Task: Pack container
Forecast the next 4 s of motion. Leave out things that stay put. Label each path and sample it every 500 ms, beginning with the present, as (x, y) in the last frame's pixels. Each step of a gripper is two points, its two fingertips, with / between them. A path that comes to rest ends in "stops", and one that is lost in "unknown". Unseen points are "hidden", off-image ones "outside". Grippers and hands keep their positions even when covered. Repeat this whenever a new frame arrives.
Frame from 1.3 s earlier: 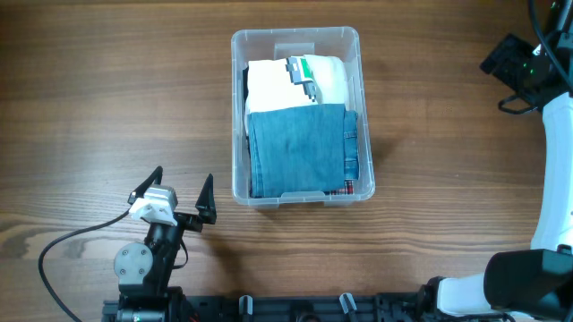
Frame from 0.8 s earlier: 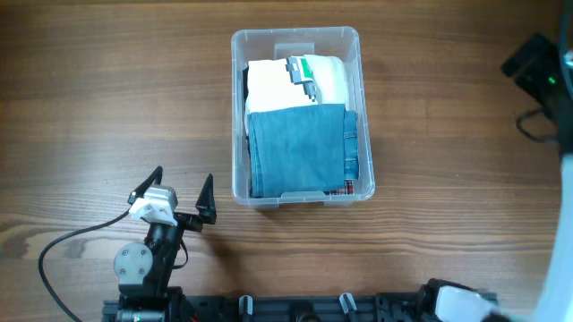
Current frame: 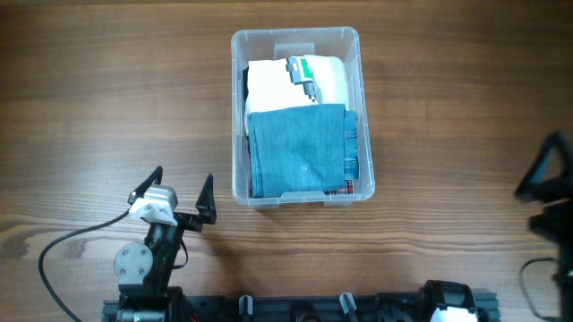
robot's right gripper: (553, 132)/outside (455, 154)/(506, 162) (421, 161)/(476, 154) (411, 160)/(463, 150) (401, 162)/(450, 155) (395, 167)/(440, 162) stops

